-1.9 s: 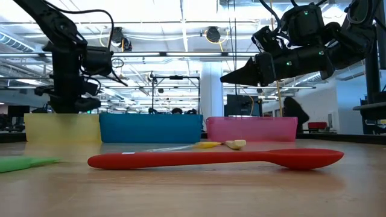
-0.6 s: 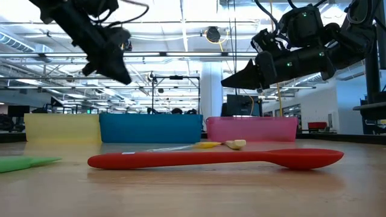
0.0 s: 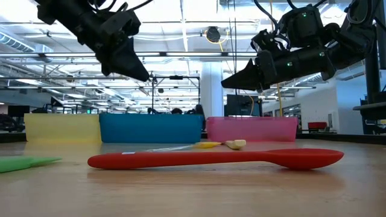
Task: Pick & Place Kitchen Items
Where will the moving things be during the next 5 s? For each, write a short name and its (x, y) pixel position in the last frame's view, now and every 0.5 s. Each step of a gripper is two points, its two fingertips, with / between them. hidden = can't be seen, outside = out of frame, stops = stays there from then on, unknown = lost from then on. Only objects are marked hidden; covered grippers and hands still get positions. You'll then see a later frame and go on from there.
yellow spatula with clear handle: (186, 147) (186, 147) (186, 147) (186, 147) (181, 146) (175, 145) (171, 145) (166, 140) (161, 131) (157, 121) (160, 122)
robot's left gripper: (148, 79)/(149, 77) (153, 96)/(153, 95) (149, 99)/(149, 97) (146, 99)/(146, 97) (145, 99)/(144, 97) (145, 99)/(144, 97) (153, 92)/(153, 90) (161, 110)/(160, 107) (164, 129)/(163, 127) stops
robot's right gripper: (222, 82)/(224, 84) (223, 84)/(224, 86) (218, 72)/(216, 76) (199, 97)/(195, 100) (206, 137)/(202, 137) (213, 152)/(210, 150) (204, 144)/(202, 143) (198, 138)/(196, 136) (193, 131)/(191, 129) (187, 122)/(186, 120) (187, 122)/(185, 120)

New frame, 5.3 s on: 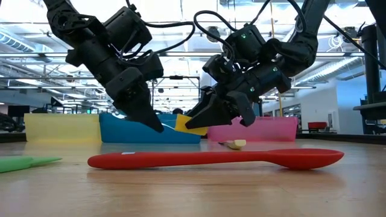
yellow spatula with clear handle: (162, 123) (149, 101) (112, 93) (80, 90) (83, 111) hidden hidden hidden hidden hidden hidden
robot's left gripper: (162, 130)/(162, 130) (150, 111)/(150, 111) (117, 75)/(117, 75) (79, 97)/(80, 97) (92, 118)/(93, 118) (80, 134)/(82, 135) (76, 130)/(78, 131) (86, 123)/(88, 124) (123, 87)/(125, 87) (150, 58)/(151, 57) (146, 67)/(147, 65)

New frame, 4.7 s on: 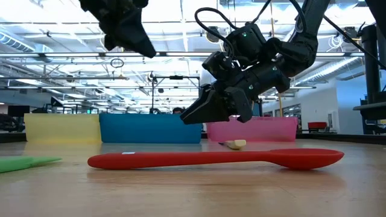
green spatula with clear handle: (22, 163) (22, 163) (22, 163) (22, 163) (22, 163) (23, 163) (23, 163) (27, 159) (52, 131) (57, 94) (71, 86)
robot's left gripper: (154, 56)/(155, 54) (137, 83)/(138, 80) (125, 99)/(130, 85) (49, 132)/(51, 117) (41, 135)/(45, 125) (34, 161)/(34, 157) (34, 161)/(34, 160) (55, 156)/(55, 156) (99, 121)/(99, 121) (90, 74)/(90, 74) (93, 70)/(93, 70)
robot's right gripper: (185, 118)/(184, 116) (182, 112)/(180, 108) (182, 110)/(181, 109) (181, 110)/(181, 109) (181, 110)/(181, 110) (181, 110)/(180, 111) (181, 110)/(181, 111) (181, 111)/(181, 112) (182, 112)/(181, 113) stops

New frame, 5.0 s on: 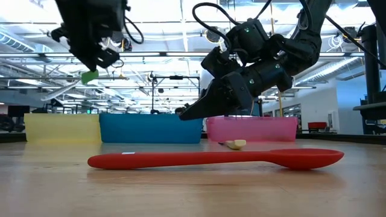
green spatula with clear handle: (71, 86) (94, 98) (100, 117) hidden hidden hidden hidden hidden hidden hidden hidden
knife with cream handle: (233, 145) (233, 145) (233, 145) (233, 145) (233, 145) (233, 145) (233, 145) (233, 145) (239, 143) (261, 142) (258, 95)
robot's left gripper: (93, 70)/(93, 70) (110, 84)/(110, 84) (109, 107)/(109, 107) (107, 117)/(108, 118) (102, 109)/(104, 112) (107, 76)/(110, 78) (121, 62)/(123, 63) (121, 60)/(124, 61) stops
robot's right gripper: (183, 114)/(182, 115) (183, 114)/(182, 115) (184, 117)/(184, 117) (189, 123)/(188, 124) (193, 123)/(192, 123) (212, 92)/(216, 94) (232, 107)/(240, 109) (223, 132)/(231, 133) (230, 146)/(236, 146) (250, 146)/(251, 145) (244, 90)/(246, 90)

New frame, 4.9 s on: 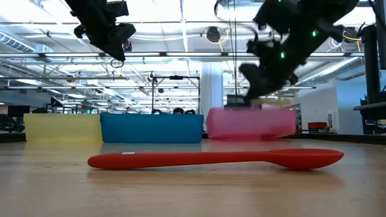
knife with cream handle: (263, 102) (236, 68) (204, 68) (178, 101) hidden hidden hidden hidden hidden hidden hidden
robot's left gripper: (122, 59)/(125, 60) (123, 54)/(126, 54) (120, 36)/(123, 36) (119, 34)/(122, 33) (119, 35)/(121, 34) (119, 35)/(121, 35) (118, 36)/(121, 36) (120, 47)/(123, 47) (123, 53)/(125, 52) (124, 55)/(127, 55) (122, 60)/(125, 60)
robot's right gripper: (248, 101)/(250, 101) (218, 62)/(219, 63) (190, 58)/(191, 58) (168, 95)/(169, 95) (169, 123)/(170, 123) (167, 124)/(171, 123) (161, 92)/(166, 94) (236, 67)/(232, 74) (299, 51)/(281, 68) outside/(346, 86) outside/(358, 146)

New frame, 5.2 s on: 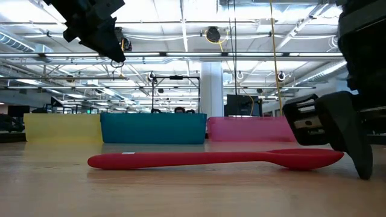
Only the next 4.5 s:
knife with cream handle: hidden (368, 188) (349, 180) (292, 87) (206, 44) (170, 87) (163, 109) hidden hidden hidden
red silicone spoon: (216, 159) (216, 159) (216, 159) (214, 157) (208, 151) (209, 153) (211, 157) stops
robot's right gripper: outside/(361, 148) outside/(327, 147) (352, 178)/(339, 176) (292, 74)/(285, 74) (203, 39)/(203, 39) (162, 84)/(163, 83) (157, 106)/(159, 105) (158, 117)/(162, 116) (151, 94)/(157, 93) (175, 67)/(178, 66)

